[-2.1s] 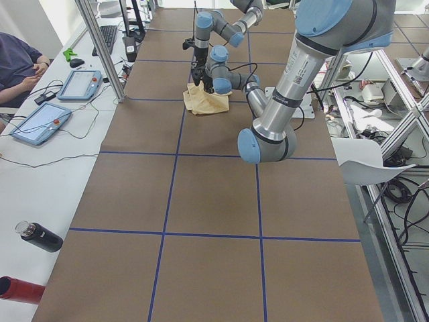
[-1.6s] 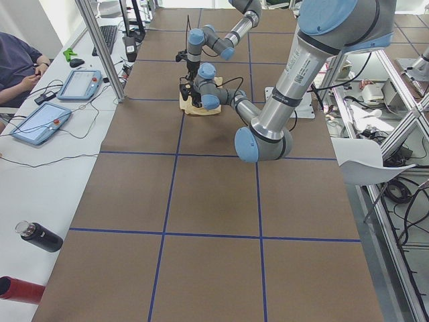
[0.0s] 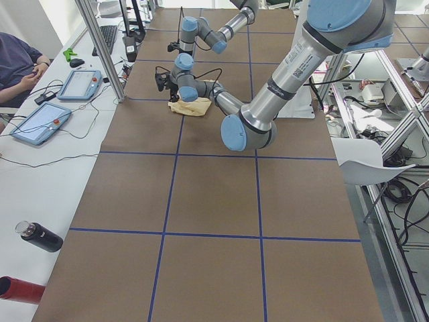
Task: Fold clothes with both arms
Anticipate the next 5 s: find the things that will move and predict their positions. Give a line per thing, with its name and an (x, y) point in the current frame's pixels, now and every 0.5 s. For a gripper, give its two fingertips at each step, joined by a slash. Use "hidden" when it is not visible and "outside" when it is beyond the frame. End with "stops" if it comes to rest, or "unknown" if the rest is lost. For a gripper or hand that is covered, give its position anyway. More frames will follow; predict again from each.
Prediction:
robot's left gripper: (171, 100)/(168, 91) (173, 108)/(170, 93) (177, 113)/(174, 97) (178, 115)/(175, 100) (178, 115)/(175, 100) (179, 115)/(175, 100) (179, 115)/(175, 100) (179, 113)/(175, 98) (179, 113)/(175, 98) (179, 113)/(175, 98) (179, 112)/(178, 96)
robot's right gripper: (181, 80)/(185, 77) (186, 77)/(192, 73) (206, 95)/(205, 87) (210, 99)/(206, 91) (211, 100)/(208, 94) (210, 97)/(210, 97) (207, 93)/(207, 93) (191, 80)/(191, 80) (185, 78)/(184, 77) (182, 78)/(180, 70) (178, 66)/(177, 58)

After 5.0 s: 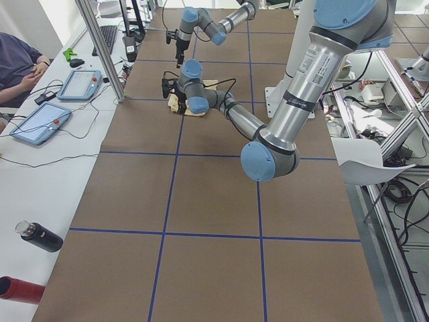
robot's left gripper: (179, 112)/(178, 96) (179, 125)/(183, 109) (156, 155)/(166, 140) (144, 195)/(160, 180) (148, 227)/(163, 208) (163, 236)/(174, 214) (174, 226)/(182, 203) stops
robot's right gripper: (178, 68)/(177, 59) (178, 40)/(176, 32) (190, 20)/(186, 13) (200, 4)/outside (205, 3)/outside (207, 5)/outside (210, 7)/(208, 2) stops

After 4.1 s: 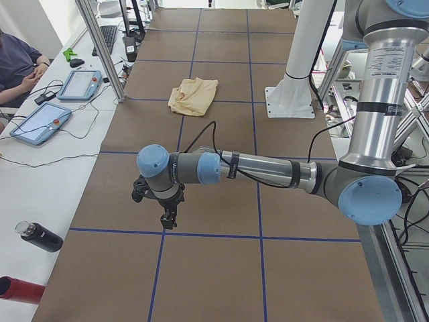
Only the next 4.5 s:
robot's left gripper: (174, 225)/(182, 202) (175, 225)/(181, 202) (175, 225)/(181, 202) (175, 225)/(181, 202) (175, 225)/(181, 202) (175, 225)/(181, 202) (174, 225)/(180, 202) (177, 228)/(183, 205) (179, 232)/(185, 208) (179, 232)/(185, 209)

